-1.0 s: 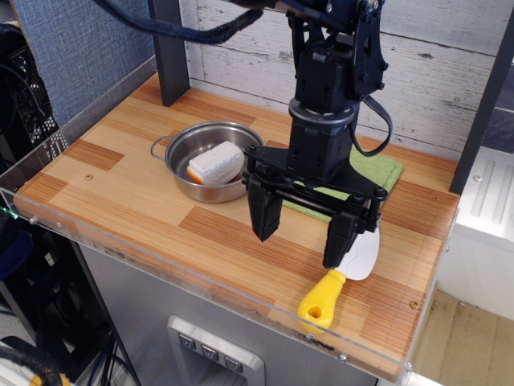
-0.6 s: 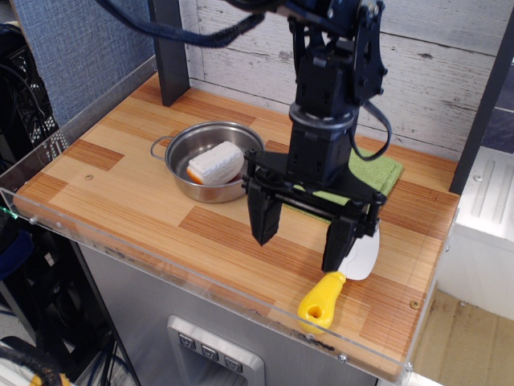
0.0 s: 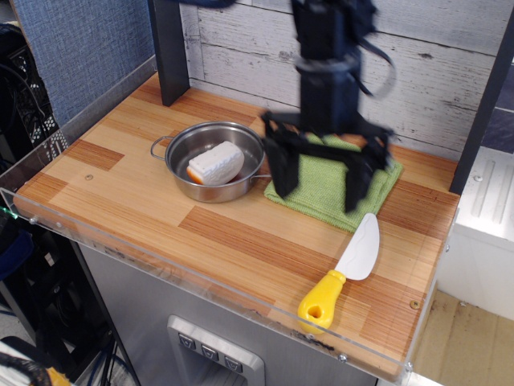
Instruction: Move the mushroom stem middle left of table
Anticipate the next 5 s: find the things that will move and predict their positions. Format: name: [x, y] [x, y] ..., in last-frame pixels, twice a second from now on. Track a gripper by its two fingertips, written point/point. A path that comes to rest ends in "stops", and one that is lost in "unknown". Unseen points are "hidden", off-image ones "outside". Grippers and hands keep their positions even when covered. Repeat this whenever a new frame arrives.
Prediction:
white and orange sushi piece: [216, 164] [216, 164] [216, 164] [215, 164] [211, 165] [205, 163] [211, 170] [188, 128] [118, 90] [121, 103] [127, 120]
steel pot with two handles: [216, 161] [216, 161] [216, 161] [216, 161] [216, 161] [215, 163] [215, 171] stops
black robot gripper: [283, 195]/[351, 211] [232, 129]/[285, 142] [176, 123]/[222, 134] [175, 152]/[221, 162] [181, 178]/[228, 186] [182, 177]/[221, 186] [191, 185]/[229, 193] [168, 145]/[207, 153] [99, 108]/[136, 115] [102, 120]/[137, 128] [109, 134]/[141, 143]

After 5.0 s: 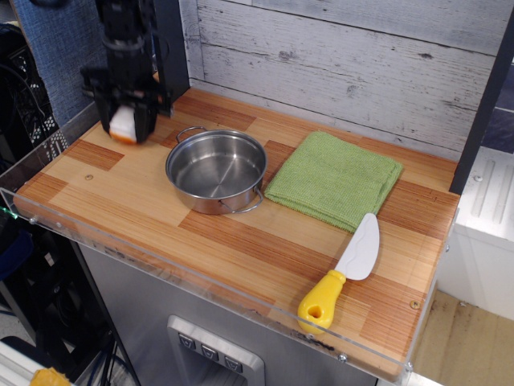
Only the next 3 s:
white and orange sushi piece: [127, 120] [114, 116] [112, 120] stops
black robot gripper: [109, 134]/[141, 143] [96, 130]/[129, 138] [91, 138]/[129, 147] [92, 134]/[139, 144] [89, 113]/[141, 114] [145, 96]/[196, 104] [200, 79]/[251, 94]

